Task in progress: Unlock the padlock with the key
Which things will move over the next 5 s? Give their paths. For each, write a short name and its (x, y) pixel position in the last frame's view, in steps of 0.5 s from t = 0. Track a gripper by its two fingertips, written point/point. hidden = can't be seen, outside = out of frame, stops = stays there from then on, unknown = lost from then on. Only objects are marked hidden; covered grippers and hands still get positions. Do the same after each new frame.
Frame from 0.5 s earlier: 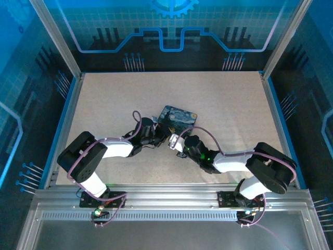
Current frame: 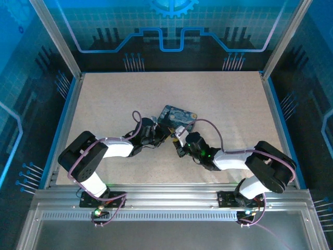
small silver key with ring: hidden hidden (176, 142) (170, 142) (171, 138) (171, 137) (171, 137) stops
robot's left gripper: (171, 133)/(171, 133) (165, 135)/(171, 130) (158, 113)/(168, 109) (159, 117)/(169, 115) (157, 122)/(166, 119) (159, 124)/(168, 120) stops
robot's right gripper: (175, 140)/(175, 139) (177, 139)/(178, 139) (179, 140)/(180, 140) (180, 140)/(185, 139) (181, 129)/(186, 128) (177, 136)/(182, 134) (174, 134)/(179, 132) (174, 132)/(177, 131) (173, 131)/(178, 129) (175, 130)/(178, 129) (177, 129)/(177, 129)

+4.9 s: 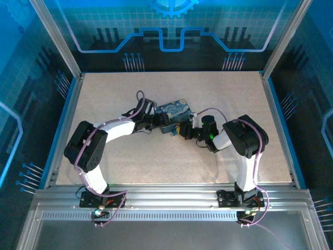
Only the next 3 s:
small blue padlock: (175, 131) (179, 135) (183, 139) (188, 146) (193, 159) stops
small silver key with ring: (172, 135) (176, 139) (180, 143) (185, 149) (190, 164) stops
robot's left gripper: (159, 124)/(168, 121) (158, 126)/(167, 122) (155, 127)/(167, 122) (139, 116)/(154, 113) (126, 120)/(142, 115) (106, 126)/(124, 123) (109, 120)/(127, 120)
robot's right gripper: (177, 129)/(177, 129) (179, 129)/(179, 129) (186, 126)/(186, 126) (190, 146)/(191, 146) (192, 147)/(200, 147) (216, 122)/(233, 121) (215, 119)/(232, 117)

